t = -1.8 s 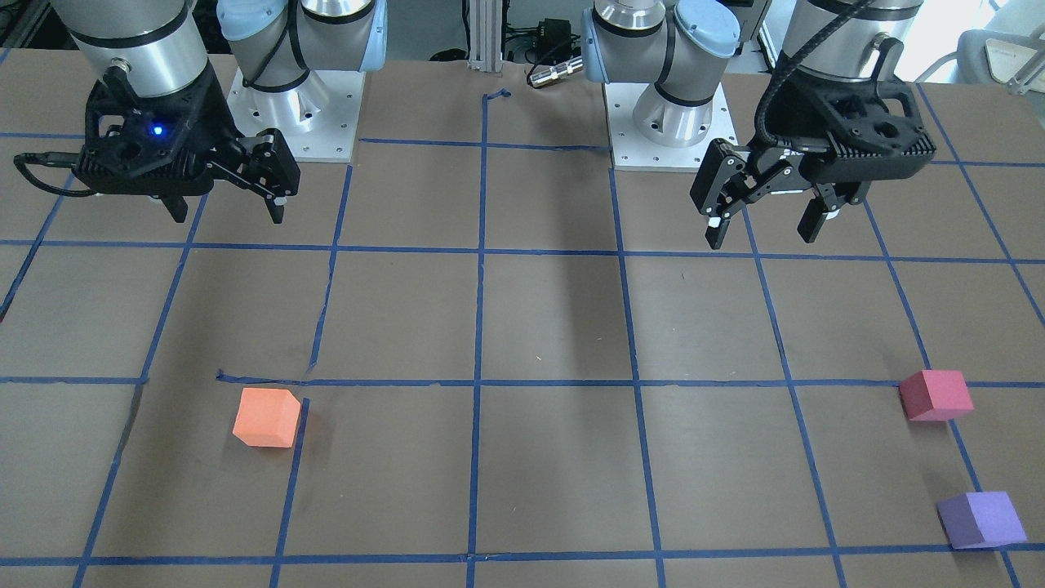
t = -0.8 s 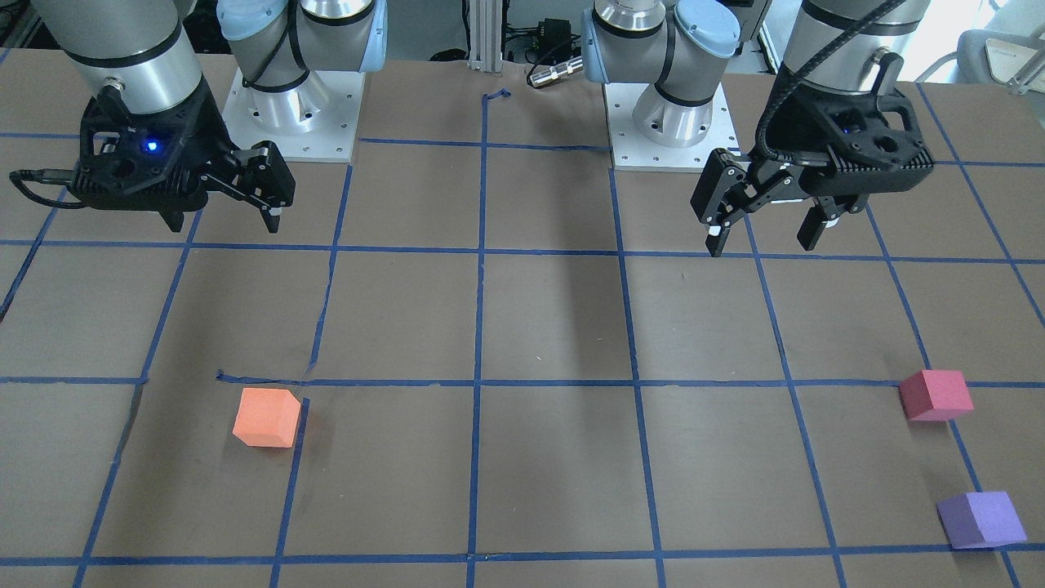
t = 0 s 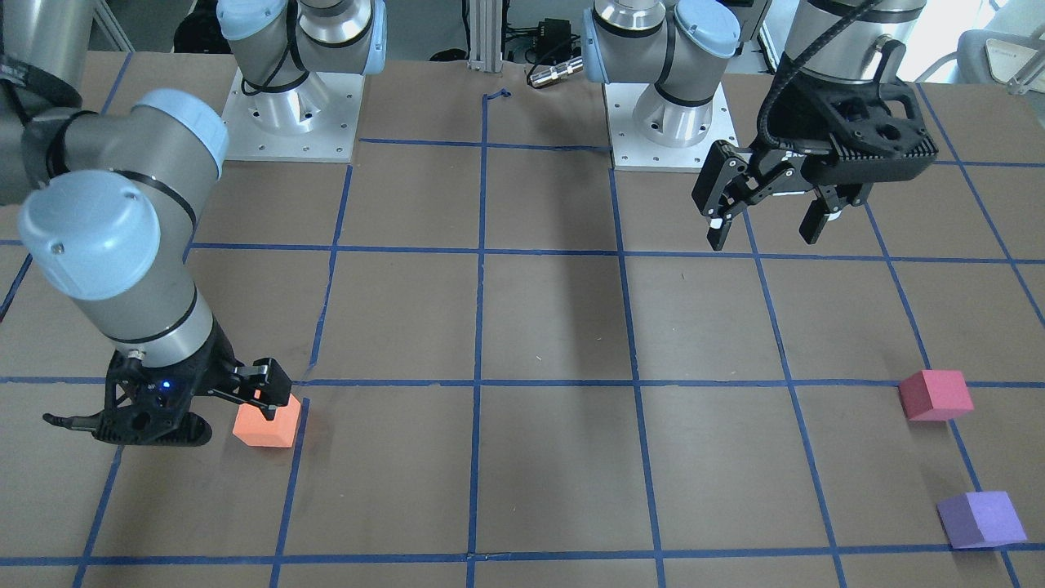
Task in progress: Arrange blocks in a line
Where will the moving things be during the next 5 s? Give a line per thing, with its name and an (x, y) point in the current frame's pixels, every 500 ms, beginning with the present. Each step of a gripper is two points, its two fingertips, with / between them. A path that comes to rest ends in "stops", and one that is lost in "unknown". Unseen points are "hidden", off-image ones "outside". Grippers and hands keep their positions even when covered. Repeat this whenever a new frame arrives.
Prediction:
orange block: (266, 416) (266, 416) (266, 416) (273, 420) (283, 425) (318, 427) (415, 426) (482, 424) (493, 421) (496, 416) (496, 411)
robot's right gripper: (271, 413)/(191, 411) (282, 452)/(212, 451) (292, 439)/(225, 438) (299, 422)/(235, 424) (291, 424)/(251, 426) (335, 429)/(295, 430) (438, 418)/(398, 417) (515, 431)/(477, 427) (518, 421)/(482, 418) stops

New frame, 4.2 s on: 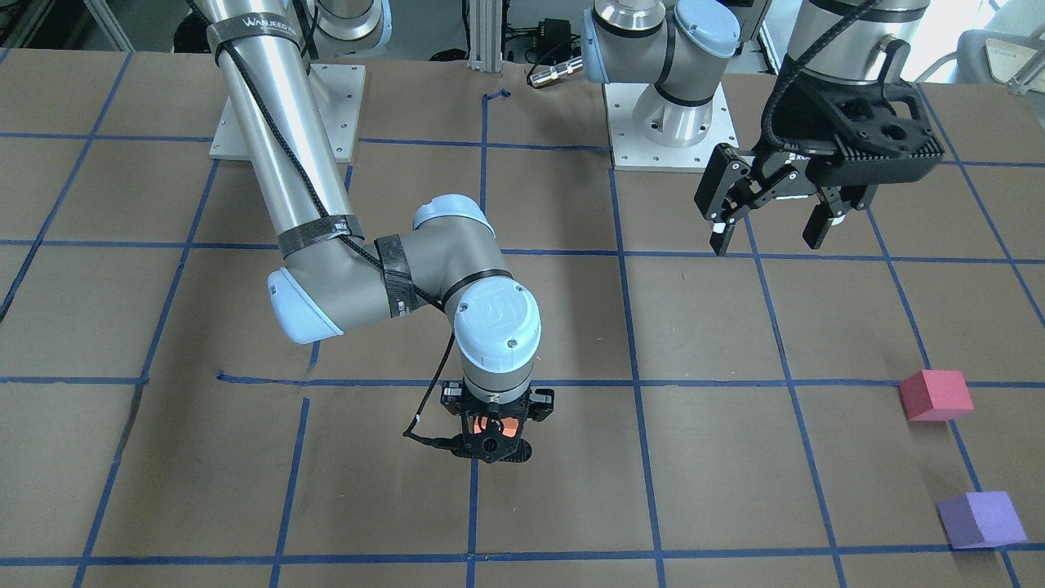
orange block: (496, 420) (496, 415) (496, 409) (496, 407) (496, 407) (496, 407) (496, 407) (496, 407) (496, 409) (535, 416) (627, 432)
robot's left gripper: (804, 244)/(720, 250) (804, 244)/(719, 250) (804, 246)/(720, 252) (791, 247)/(711, 254) (772, 287)/(696, 294) (674, 361)/(603, 365) (544, 381)/(476, 374) (524, 392)/(462, 385) (521, 406)/(462, 399) (517, 415)/(462, 409) (548, 434)/(513, 433)
robot's right gripper: (517, 419)/(481, 416) (515, 415)/(479, 412) (516, 412)/(479, 410) (530, 412)/(470, 409) (493, 408)/(426, 405) (387, 335)/(309, 333) (330, 235)/(248, 235) (313, 230)/(231, 228) (309, 228)/(226, 226) (296, 224)/(211, 221) (292, 217)/(206, 215)

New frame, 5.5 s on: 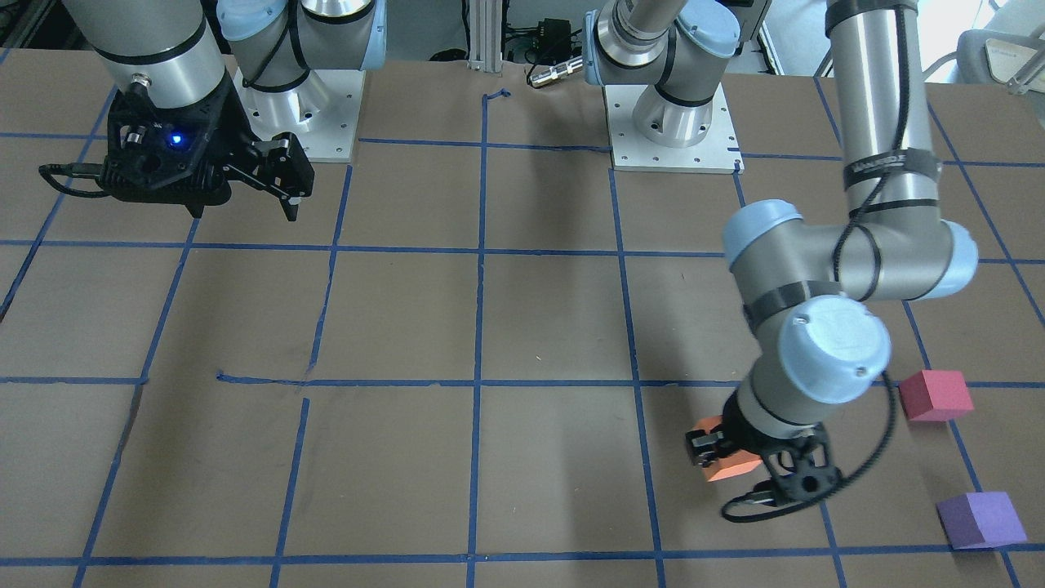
orange block: (727, 449) (811, 445) (895, 441) (979, 436) (972, 440) (961, 444) (955, 448) stops
robot's left gripper: (735, 448)/(700, 457) (895, 433)/(860, 439) (991, 438)/(954, 438) (987, 442)/(953, 441) (976, 447)/(942, 447) (962, 452)/(930, 451) (961, 456)/(929, 455) stops
robot's right gripper: (292, 216)/(206, 213) (295, 215)/(209, 213) (293, 215)/(206, 212) (296, 215)/(210, 212) (297, 214)/(212, 212) (298, 214)/(213, 211) (299, 215)/(213, 213) (312, 218)/(228, 219) stops

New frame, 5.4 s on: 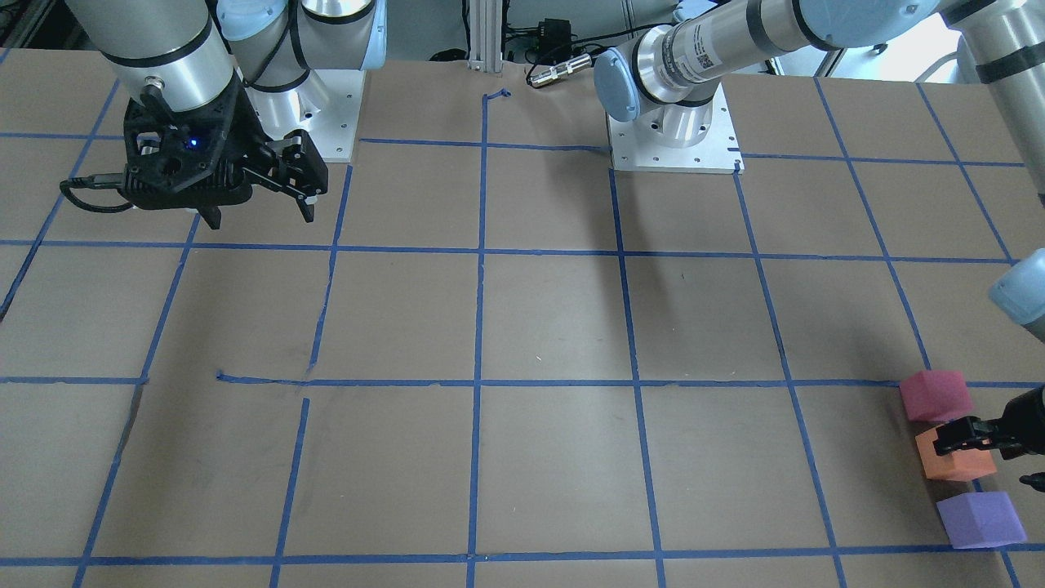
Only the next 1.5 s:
robot's left gripper: (997, 452)/(937, 450) (1037, 390)/(968, 386) (945, 308)/(867, 307) (804, 268)/(720, 271)

